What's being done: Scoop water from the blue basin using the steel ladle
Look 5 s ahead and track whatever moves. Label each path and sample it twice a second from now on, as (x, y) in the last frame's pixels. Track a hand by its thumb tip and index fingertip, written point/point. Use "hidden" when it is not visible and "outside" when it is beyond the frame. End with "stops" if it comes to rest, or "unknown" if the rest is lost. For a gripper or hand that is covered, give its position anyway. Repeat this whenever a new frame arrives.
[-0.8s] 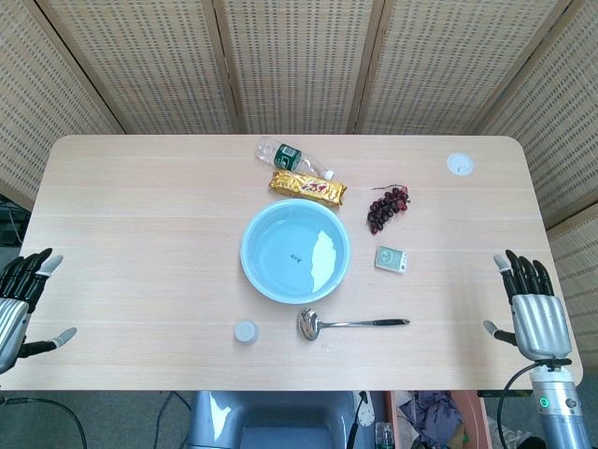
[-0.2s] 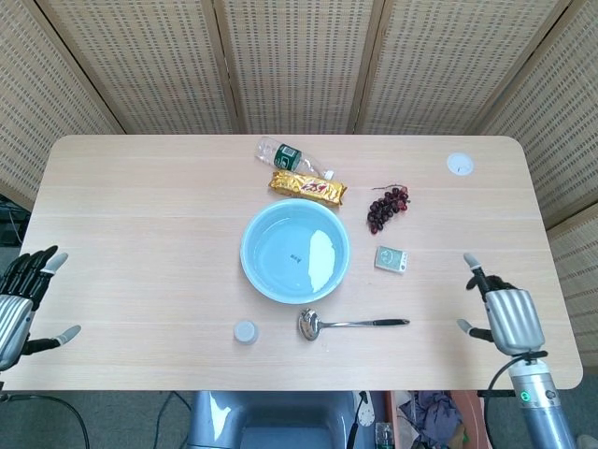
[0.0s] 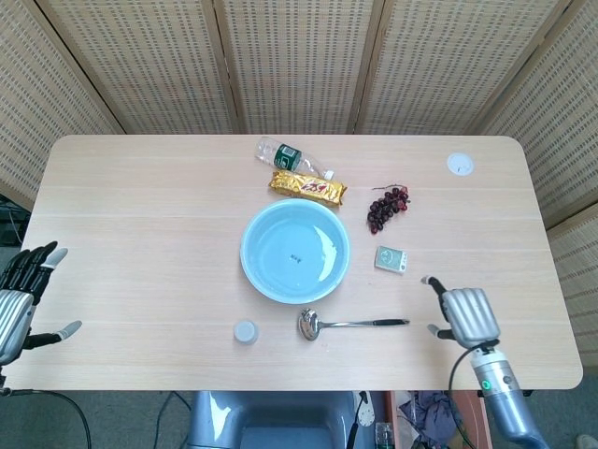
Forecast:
steel ladle: (348, 325) (348, 325) (348, 325) (348, 325) (348, 325) (349, 327) (360, 326) (369, 324) (362, 302) (343, 243) (335, 220)
left robot hand: (80, 323)/(66, 250) (81, 317)/(67, 244) (84, 318)/(70, 245) (85, 318)/(73, 246) (86, 318)/(73, 246) (86, 318)/(74, 246) (87, 320)/(77, 248) (89, 321)/(80, 250) (91, 320)/(83, 249) (92, 318)/(84, 247) (93, 316)/(84, 244)
right robot hand: (430, 326)/(424, 280) (389, 325)/(387, 304) (382, 327)/(377, 310) (379, 327)/(375, 314) (378, 327)/(375, 317) (379, 326)/(377, 317) (392, 322)/(390, 313) (403, 319)/(401, 310) (400, 295)/(397, 285) (377, 237)/(373, 226) (358, 215)/(353, 204)

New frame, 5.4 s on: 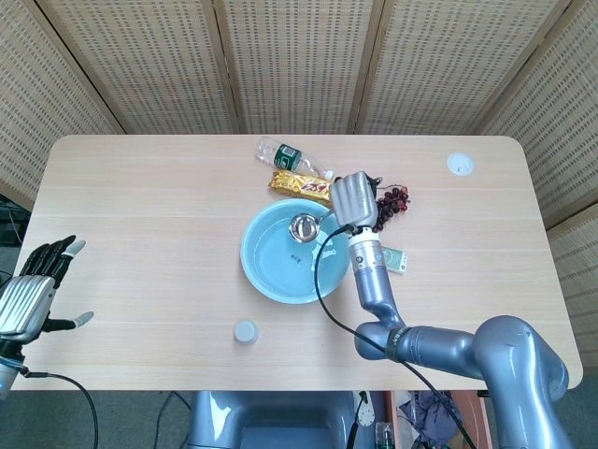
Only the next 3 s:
steel ladle: (332, 211) (328, 215) (326, 223) (325, 247) (331, 259) (334, 246) (330, 237)
right robot hand: (344, 206)/(339, 195) (336, 211)/(331, 200) (334, 220)/(328, 210) (338, 242)/(332, 233) (346, 253)/(341, 242) (351, 242)/(347, 232) (349, 234)/(346, 224)

